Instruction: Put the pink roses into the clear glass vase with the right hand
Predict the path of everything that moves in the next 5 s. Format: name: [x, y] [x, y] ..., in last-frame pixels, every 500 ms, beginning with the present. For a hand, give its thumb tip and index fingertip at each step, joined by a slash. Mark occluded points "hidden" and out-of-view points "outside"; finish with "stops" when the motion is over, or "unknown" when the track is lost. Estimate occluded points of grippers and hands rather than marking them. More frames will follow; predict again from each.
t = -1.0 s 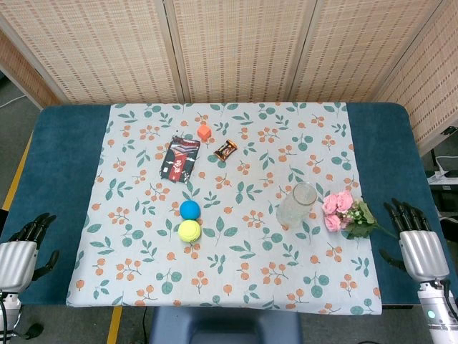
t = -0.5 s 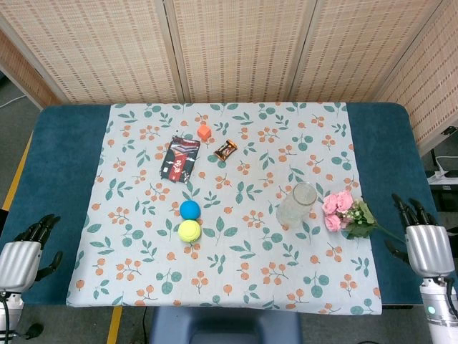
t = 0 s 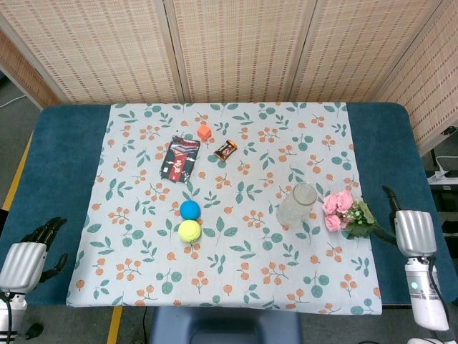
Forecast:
pink rose bouquet: [351, 215] [350, 214] [354, 209] [357, 209] [341, 208] [312, 197] [305, 181] [296, 180] [298, 176] [308, 186] [304, 195]
left robot hand: [66, 254]/[66, 219] [68, 255]/[69, 221] [69, 256]/[70, 222] [71, 257]/[73, 223] [71, 258]/[73, 224] [72, 259]/[74, 225] stops
right robot hand: [374, 229]/[384, 187] [354, 226]/[359, 193] [355, 225]/[359, 196] [366, 223]/[365, 199] [358, 215]/[352, 193] [327, 206]/[319, 181] [320, 193]/[312, 169] [312, 193]/[304, 168] [313, 189]/[306, 164] [320, 204]/[315, 164] [321, 209]/[321, 147]

